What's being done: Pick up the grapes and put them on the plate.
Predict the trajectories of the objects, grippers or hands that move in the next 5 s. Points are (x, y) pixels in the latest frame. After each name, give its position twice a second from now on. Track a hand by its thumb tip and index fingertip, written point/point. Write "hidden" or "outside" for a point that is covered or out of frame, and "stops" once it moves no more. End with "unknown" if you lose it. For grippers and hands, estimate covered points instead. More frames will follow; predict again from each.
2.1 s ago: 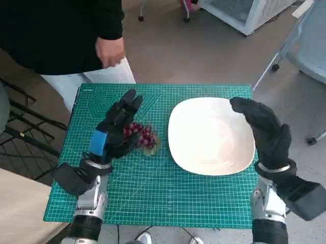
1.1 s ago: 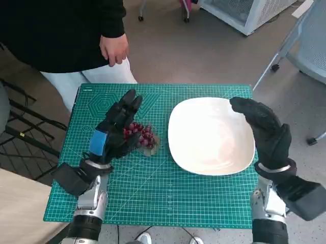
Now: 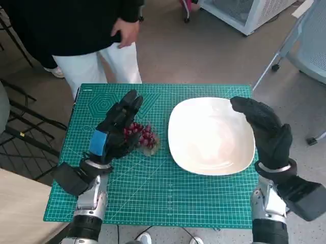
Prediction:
left black-gloved robot hand: (139, 134)/(141, 98) (138, 140)/(136, 95) (130, 147)/(133, 102) (128, 148)/(134, 109) (133, 146)/(138, 111) (138, 145)/(143, 112) (142, 143)/(147, 113) (143, 142)/(149, 114) (143, 141)/(150, 118) (143, 141)/(152, 124) (142, 140)/(151, 126)
right black-gloved robot hand: (287, 126)/(232, 100) (288, 126)/(232, 100) (286, 125)/(231, 99) (285, 124)/(230, 99) (285, 124)/(231, 99) (285, 124)/(231, 99) (287, 123)/(232, 100) (288, 124)/(233, 100) (287, 123)/(233, 100) (288, 121)/(234, 98) (289, 119)/(234, 97)
human hand: (113, 36)/(119, 48) (136, 29)/(141, 36) (145, 23)/(148, 28) (145, 22)/(147, 27) (145, 23)/(147, 28) (146, 24)/(148, 29) stops

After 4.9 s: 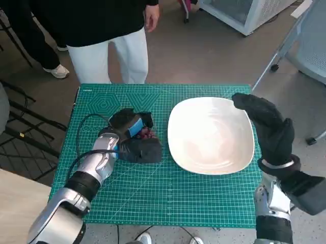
bunch of red grapes: (133, 135) (132, 135) (131, 135) (129, 131) (128, 122) (128, 116) (137, 116) (159, 118) (192, 121) (219, 125) (222, 132)
left black-gloved robot hand: (142, 140)/(151, 126) (141, 140)/(150, 126) (140, 139)/(149, 126) (139, 136)/(147, 123) (137, 128)/(147, 113) (137, 123)/(148, 107) (146, 123)/(157, 106) (167, 125)/(177, 108) (199, 127)/(212, 111) (226, 130)/(240, 114) (225, 135)/(240, 117)
right black-gloved robot hand: (289, 120)/(234, 97) (289, 118)/(233, 95) (288, 119)/(233, 95) (288, 119)/(233, 95) (288, 119)/(232, 95) (287, 119)/(232, 95) (288, 120)/(232, 95) (292, 121)/(236, 95) (300, 125)/(242, 96) (308, 128)/(247, 97) (310, 130)/(250, 98)

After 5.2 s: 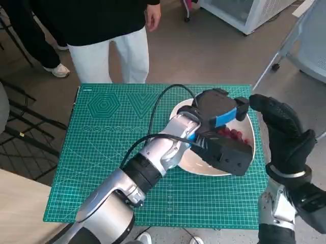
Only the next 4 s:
bunch of red grapes: (223, 135) hidden (214, 144) (218, 145) stops
left black-gloved robot hand: (225, 137)/(240, 118) (224, 137)/(234, 117) (207, 129)/(225, 92) (176, 113)/(182, 71) (148, 113)/(148, 72) (125, 124)/(125, 86) (126, 126)/(127, 88) (128, 128)/(130, 89) (128, 130)/(131, 91)
right black-gloved robot hand: (311, 131)/(251, 99) (309, 130)/(250, 98) (306, 129)/(247, 98) (304, 128)/(245, 97) (301, 127)/(243, 97) (297, 126)/(241, 98) stops
human hand: (148, 26)/(150, 31) (149, 26)/(151, 31) (145, 27)/(147, 32) (148, 27)/(150, 32) (149, 29)/(150, 34) (144, 32)/(146, 37) (137, 34)/(142, 40) (125, 41)/(130, 47) (114, 48)/(118, 55)

